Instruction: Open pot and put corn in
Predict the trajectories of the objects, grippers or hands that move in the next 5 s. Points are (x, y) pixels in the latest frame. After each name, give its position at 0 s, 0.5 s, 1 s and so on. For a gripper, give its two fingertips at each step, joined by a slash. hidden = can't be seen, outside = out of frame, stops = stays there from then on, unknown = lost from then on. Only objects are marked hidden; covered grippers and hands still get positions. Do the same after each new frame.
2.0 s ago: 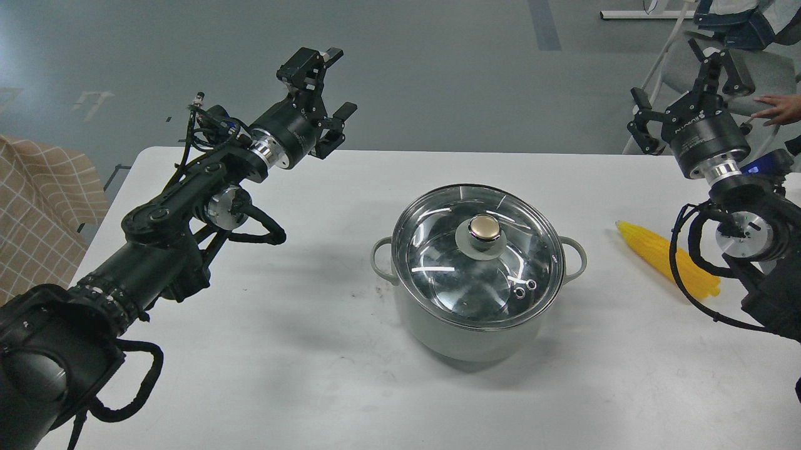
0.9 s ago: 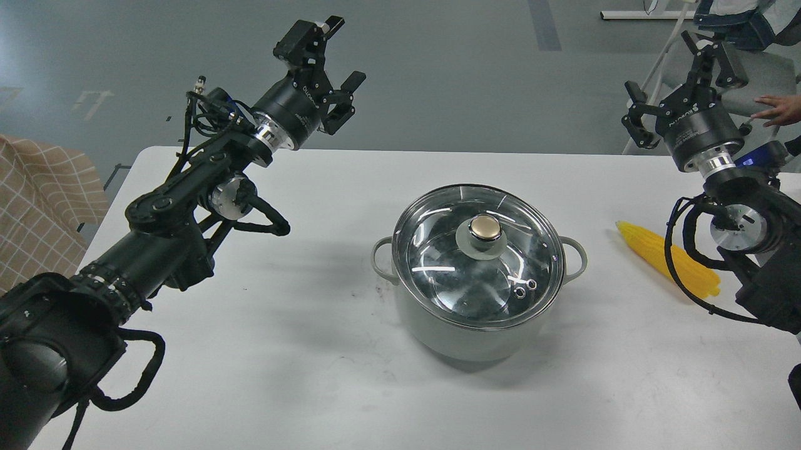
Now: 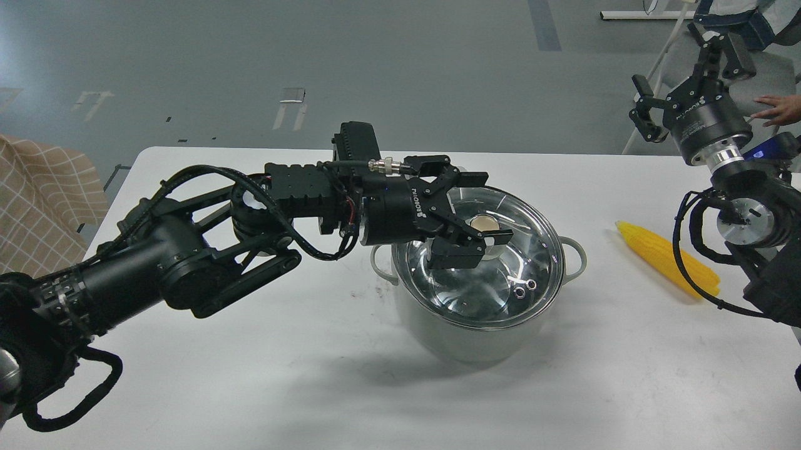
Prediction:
glass pot lid with brass knob: (478, 255) (478, 255) (478, 255) (478, 255) (479, 255) (416, 173) (293, 193) (222, 255) (221, 276) (216, 269) (211, 277)
robot's left gripper: (508, 234)/(486, 182) (501, 242)/(480, 204) (505, 247)/(484, 210) (504, 246)/(484, 211) (502, 233)/(495, 222) (476, 162)/(469, 148) (280, 155)/(270, 142) (229, 235)/(217, 226) (231, 255)/(205, 242) (232, 259)/(197, 241) (221, 257)/(183, 243)
robot's right gripper: (693, 31)/(640, 78) (689, 34)/(636, 81) (688, 34)/(636, 81) (688, 33)/(635, 80) (689, 34)/(636, 81) (692, 32)/(639, 79) (691, 37)/(639, 83) (691, 45)/(640, 91) stops

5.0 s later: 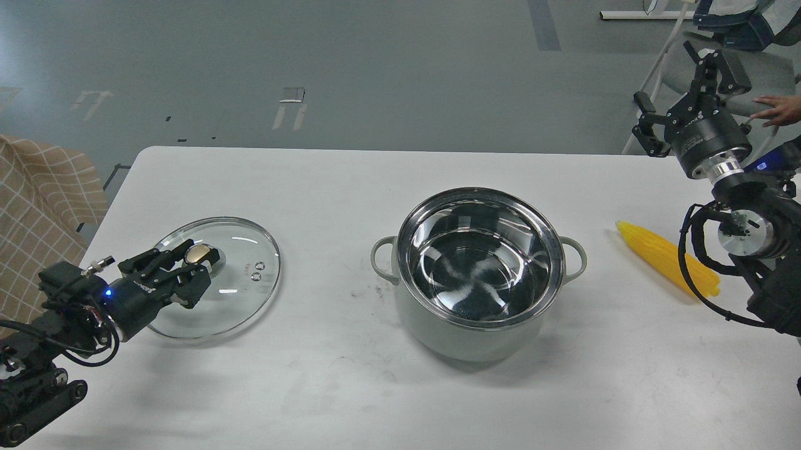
yellow corn cob: (668, 259) (668, 259) (668, 259) (668, 259) (668, 259) (668, 259) (668, 259) (668, 259) (649, 214) (619, 161) (499, 210)
robot's left gripper: (220, 258)/(183, 244) (219, 255)/(199, 248) (218, 261)/(190, 251) (220, 252)/(181, 238) (173, 20)/(156, 47) outside outside outside outside outside outside
robot's right gripper: (688, 50)/(641, 96) (688, 47)/(640, 94) (688, 46)/(640, 93) (688, 45)/(640, 92) (671, 43)/(668, 89) (648, 179)/(694, 169) (665, 247)/(707, 223) (649, 270)/(688, 245) (659, 276)/(667, 271) (613, 169)/(617, 165) (499, 221)/(502, 215)

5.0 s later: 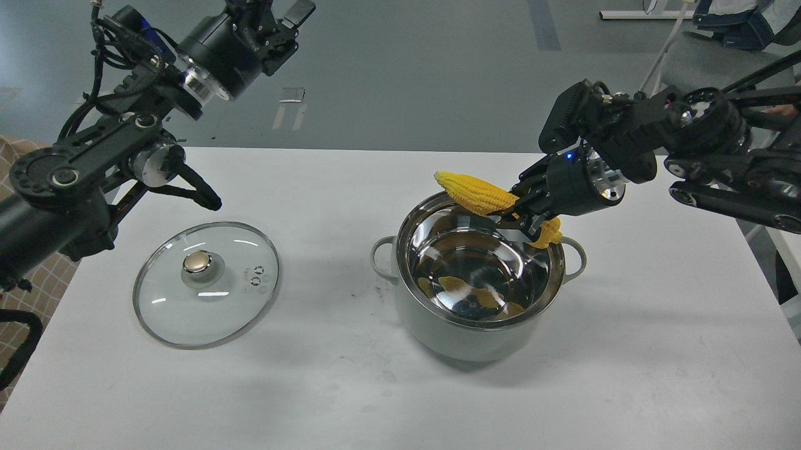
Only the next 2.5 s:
yellow corn cob: (499, 209) (487, 242) (481, 259) stops
robot's left gripper: outside outside outside outside/(305, 0) outside/(311, 23) (299, 11)/(331, 66)
robot's right gripper: (500, 218)/(503, 212) (484, 269)/(495, 244) (483, 277)/(499, 240) (468, 71)/(509, 56) outside outside/(602, 15)

